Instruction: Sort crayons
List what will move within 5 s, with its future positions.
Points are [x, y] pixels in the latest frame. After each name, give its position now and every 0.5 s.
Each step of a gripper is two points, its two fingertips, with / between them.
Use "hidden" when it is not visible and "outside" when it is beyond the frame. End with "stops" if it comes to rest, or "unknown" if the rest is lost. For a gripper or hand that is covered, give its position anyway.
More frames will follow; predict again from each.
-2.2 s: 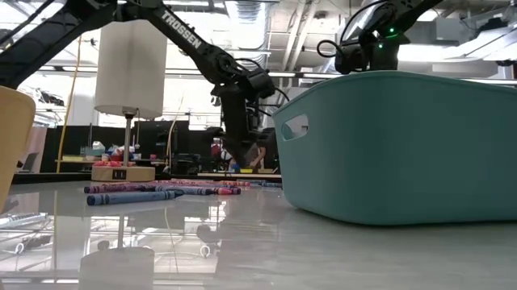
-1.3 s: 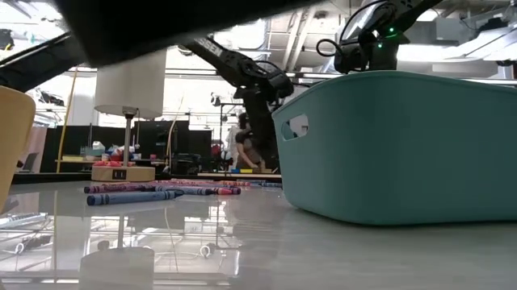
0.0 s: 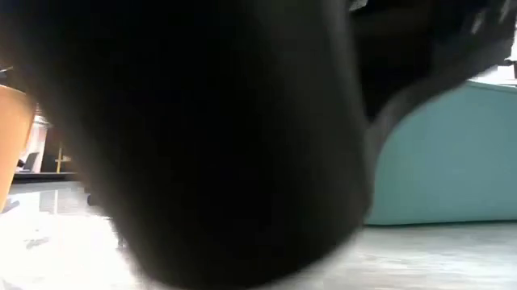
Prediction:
robot's left gripper: [274, 173]/[274, 173] [246, 184]/[246, 184] [244, 177]/[244, 177] [241, 133]/[241, 133] [222, 19]/[222, 19] outside outside outside outside outside [198, 24]/[198, 24]
robot's right gripper: [374, 141]/[375, 140] [374, 141]/[376, 141] [369, 140]/[371, 140] [329, 126]/[331, 126] [270, 99]/[272, 100] [228, 127]/[238, 128] [222, 165]/[235, 166] [226, 169]/[238, 170] [225, 163]/[234, 164] [246, 163]/[243, 160] [278, 88]/[276, 88]

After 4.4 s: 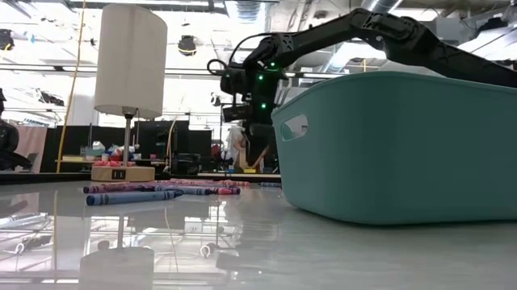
robot's left gripper: outside [187, 10]/[187, 10] [218, 93]/[221, 92] [227, 149]/[239, 148] [223, 173]/[237, 173] [221, 182]/[229, 183] [226, 182]/[227, 182] [246, 138]/[246, 138] [231, 29]/[231, 29] [217, 22]/[217, 21] [217, 73]/[217, 72]
robot's right gripper: [249, 164]/[247, 161] [266, 112]/[264, 111] [313, 28]/[314, 30] [326, 9]/[326, 12] [322, 7]/[321, 11] [322, 5]/[320, 9] outside/[318, 4] outside outside [295, 34]/[294, 43] [286, 35]/[284, 47]

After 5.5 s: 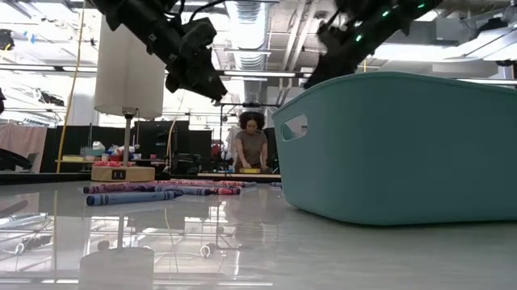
robot's left gripper: [220, 99]/[225, 95] [216, 84]/[220, 77] [214, 83]/[219, 74] [213, 84]/[218, 77] [209, 88]/[214, 82] [206, 81]/[212, 73] [184, 73]/[187, 63] [177, 76]/[180, 66] stops
robot's right gripper: [303, 89]/[308, 93] [290, 142]/[295, 143] [289, 176]/[295, 176] [285, 181]/[291, 181] [284, 192]/[289, 191] [288, 192]/[288, 192] [289, 143]/[289, 143] [353, 136]/[353, 136] [382, 165]/[382, 165] [389, 187]/[390, 186] [369, 164]/[375, 164]

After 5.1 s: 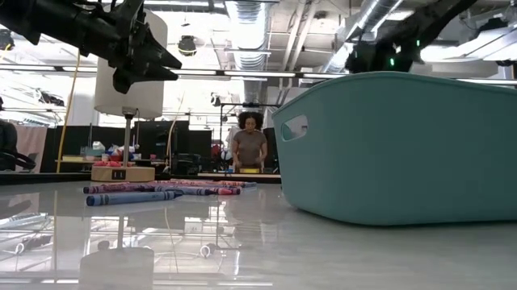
robot's right gripper: [358, 148]/[365, 148] [289, 114]/[292, 114] [292, 162]/[294, 162] [287, 166]/[290, 166] [287, 166]/[291, 166] [290, 180]/[294, 179] [296, 192]/[300, 191] [293, 190]/[297, 189] [292, 184]/[294, 182] [305, 167]/[306, 165] [307, 181]/[308, 177]

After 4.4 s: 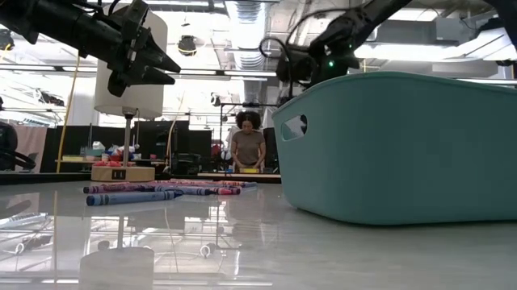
robot's right gripper: [302, 166]/[302, 164] [307, 176]/[308, 172] [318, 197]/[319, 194] [319, 194]/[319, 194] [298, 141]/[298, 141] [353, 91]/[353, 91] [389, 129]/[389, 129] [405, 185]/[405, 185] [403, 195]/[400, 195] [391, 150]/[377, 153] [303, 72]/[299, 76]

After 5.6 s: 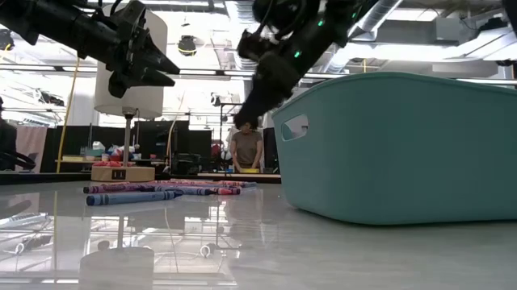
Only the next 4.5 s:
purple crayon: [202, 189] [202, 189] [202, 189] [202, 189] [202, 189] [205, 189] [208, 189] [209, 187] [248, 124] [296, 46]
blue crayon: [186, 191] [186, 191] [186, 191] [186, 191] [186, 191] [170, 192] [162, 192] stops
robot's right gripper: [233, 123]/[234, 124] [201, 162]/[203, 160] [201, 170]/[203, 168] [202, 171]/[204, 169] [200, 175]/[202, 173] [199, 193]/[201, 190] [218, 203]/[219, 202] [215, 191]/[215, 191] [229, 145]/[229, 145] [307, 55]/[307, 55]

